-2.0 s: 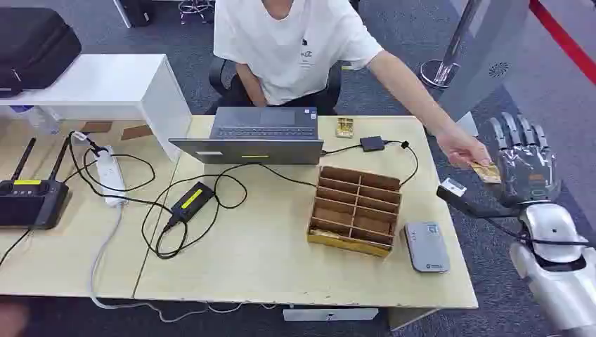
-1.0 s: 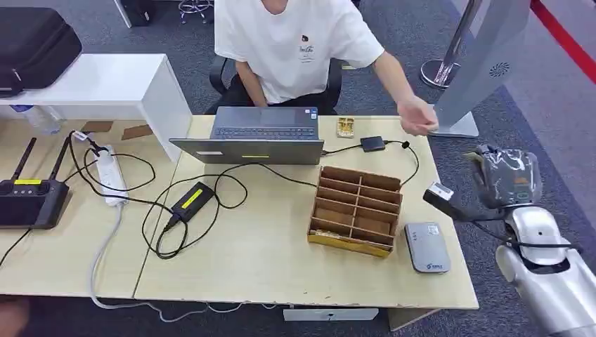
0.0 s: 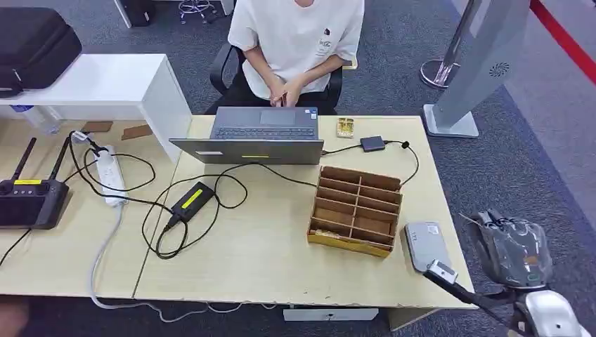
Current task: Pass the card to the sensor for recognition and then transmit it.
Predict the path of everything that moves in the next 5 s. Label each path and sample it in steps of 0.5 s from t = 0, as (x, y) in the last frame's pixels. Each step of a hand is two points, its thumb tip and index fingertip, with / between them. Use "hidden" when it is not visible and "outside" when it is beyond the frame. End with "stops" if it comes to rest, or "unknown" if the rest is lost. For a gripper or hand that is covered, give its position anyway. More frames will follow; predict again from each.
yellow printed card: (472, 222) hidden hidden hidden hidden (458, 145) (442, 100) (421, 84) (269, 74) (258, 99) (266, 100)
robot hand: (477, 226)/(482, 214) (450, 227)/(453, 214) (425, 231)/(426, 218) (417, 251)/(418, 240) (418, 254)/(420, 243) (449, 168)/(456, 155) (439, 106)/(448, 91) (420, 91)/(425, 71) (407, 127)/(416, 65) (447, 200)/(482, 142) (458, 232)/(500, 176)
human hand on the left: (283, 95)/(279, 105) (285, 94)/(281, 105) (288, 94)/(284, 105) (288, 94)/(284, 105) (287, 93)/(283, 104) (274, 102)/(271, 108) (263, 104)/(260, 110) (261, 104)/(258, 110) (261, 104)/(258, 110) (258, 95)/(255, 104) (267, 94)/(264, 104)
human hand on the right: (282, 93)/(282, 105) (284, 93)/(285, 105) (287, 92)/(289, 105) (286, 92)/(289, 105) (286, 91)/(288, 104) (279, 97)/(280, 106) (400, 90)/(401, 108) (418, 79)/(413, 94) (276, 78)/(274, 87) (264, 97)/(262, 104) (269, 95)/(269, 103)

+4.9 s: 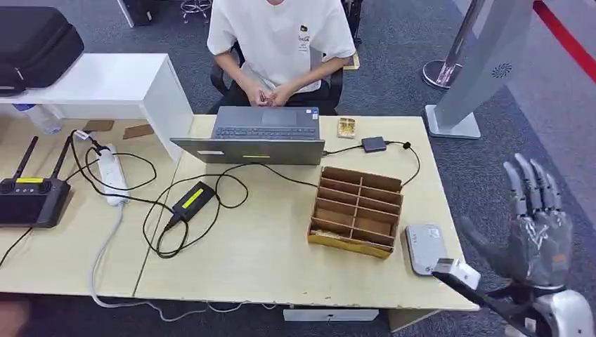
robot hand: (464, 220)/(507, 163) (437, 282)/(472, 229) (401, 287)/(423, 234) (376, 288)/(390, 234) (365, 269)/(377, 217) (360, 259)/(374, 207) (364, 262)/(377, 211) (366, 265)/(379, 214) (368, 261)/(381, 210) (371, 256)/(384, 207) (382, 251)/(388, 229)

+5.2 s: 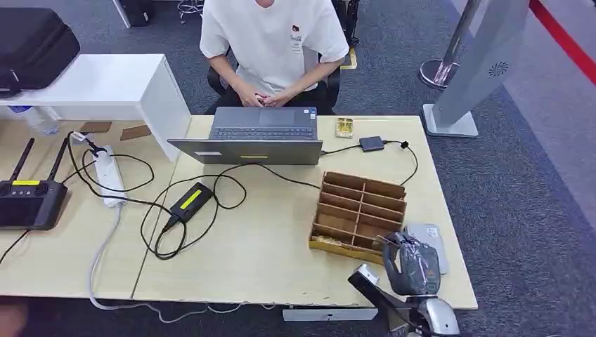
golden brown card: (385, 244) (388, 247) (399, 192) (409, 137) (401, 77) (366, 80) (304, 88) (260, 91) (261, 96) (267, 94) (266, 96)
robot hand: (386, 249)/(390, 237) (390, 252)/(395, 240) (401, 196)/(408, 183) (411, 141)/(420, 125) (400, 82)/(408, 65) (371, 87)/(377, 58) (329, 104)/(335, 39) (407, 112)/(422, 48) (495, 124)/(515, 64) outside outside
human hand on the right: (263, 99)/(266, 104) (263, 99)/(266, 104) (312, 96)/(311, 106) (362, 92)/(356, 108) (398, 82)/(399, 99) (361, 85)/(366, 96) (304, 84)/(304, 93) (266, 86)/(268, 94) (265, 97)/(267, 104) (270, 96)/(272, 103) (269, 99)/(272, 105)

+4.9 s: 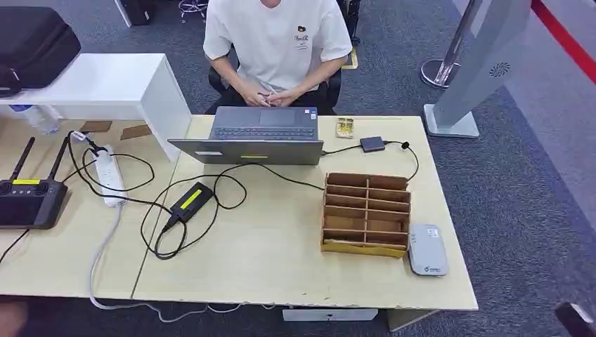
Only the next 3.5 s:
human hand on the left: (267, 94)/(266, 104) (263, 94)/(260, 106) (269, 110)/(260, 122) (264, 104)/(259, 116) (270, 97)/(268, 106) (267, 97)/(264, 106) stops

